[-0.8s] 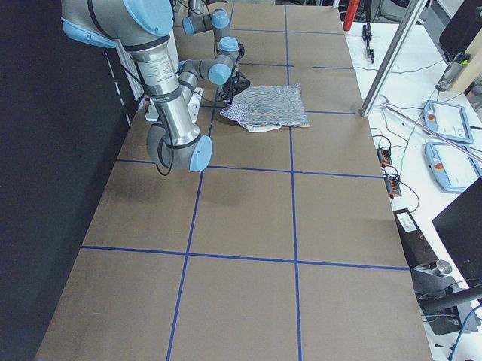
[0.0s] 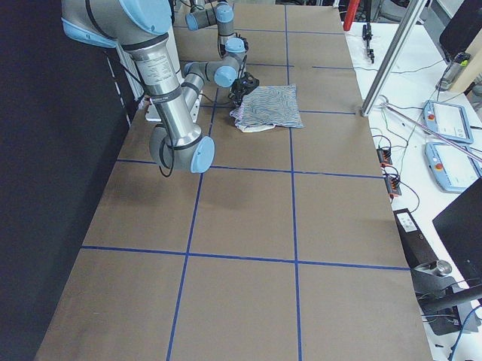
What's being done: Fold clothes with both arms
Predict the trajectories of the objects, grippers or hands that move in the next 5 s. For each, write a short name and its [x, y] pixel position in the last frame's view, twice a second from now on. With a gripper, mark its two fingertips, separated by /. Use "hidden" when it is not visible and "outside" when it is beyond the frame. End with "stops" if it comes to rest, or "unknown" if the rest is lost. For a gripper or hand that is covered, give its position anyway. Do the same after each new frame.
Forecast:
striped shirt: [269, 108] [272, 107] [274, 107] [277, 107] [279, 107] [282, 108] stops
robot's left gripper: [230, 78]/[230, 78] [240, 78]/[240, 78] [262, 78]/[263, 78] [295, 68]/[299, 70] [296, 64]/[305, 69] [295, 56]/[304, 61] [295, 53]/[303, 57] [296, 52]/[304, 57] [297, 51]/[305, 56] [298, 48]/[305, 53] [298, 23]/[302, 29]
robot's right gripper: [241, 104]/[240, 104] [254, 103]/[253, 103] [271, 101]/[270, 102] [307, 103]/[304, 107] [312, 98]/[306, 110] [301, 94]/[298, 105] [293, 101]/[295, 110] [296, 109]/[299, 117] [315, 116]/[319, 123] [326, 119]/[331, 129] [324, 128]/[331, 141]

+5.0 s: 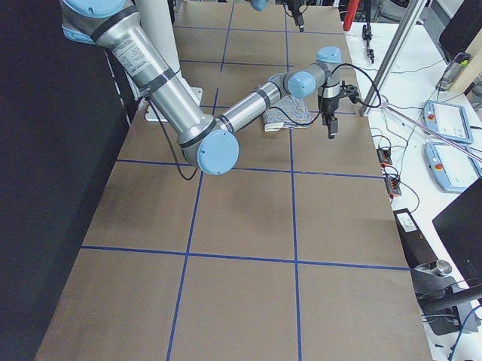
robot's left gripper: [298, 26]/[301, 32] outside/[296, 6] outside outside outside outside/[265, 1] stops
robot's right gripper: [325, 127]/[331, 140] [311, 163]/[319, 183] [280, 213]/[290, 237] [269, 233]/[280, 258] [269, 235]/[278, 260] [270, 229]/[276, 255] [269, 227]/[273, 253] [272, 221]/[275, 247] stops

